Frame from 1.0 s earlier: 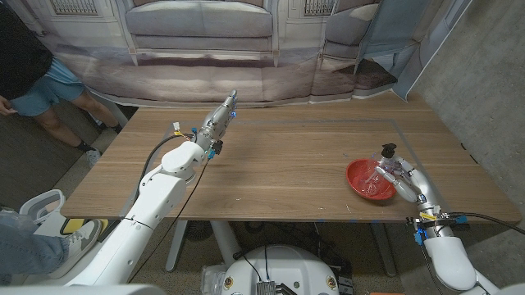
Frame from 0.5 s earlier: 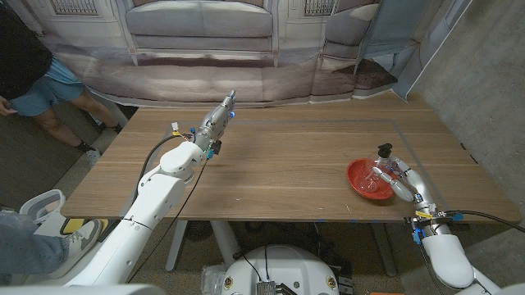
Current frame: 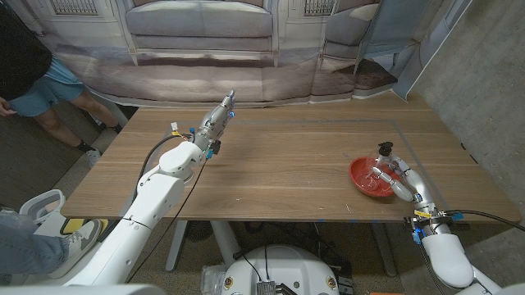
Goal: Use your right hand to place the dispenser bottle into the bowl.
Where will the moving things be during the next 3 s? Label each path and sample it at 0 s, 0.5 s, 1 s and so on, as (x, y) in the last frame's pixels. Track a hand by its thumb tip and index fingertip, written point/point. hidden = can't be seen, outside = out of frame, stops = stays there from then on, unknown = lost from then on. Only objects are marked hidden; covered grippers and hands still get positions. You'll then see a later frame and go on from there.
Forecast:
right robot hand: (372, 168)/(382, 158) (374, 167)/(384, 154) (375, 164)/(385, 149) (376, 160)/(387, 143) (376, 156)/(388, 137) (379, 150)/(391, 130) (381, 144)/(394, 125)

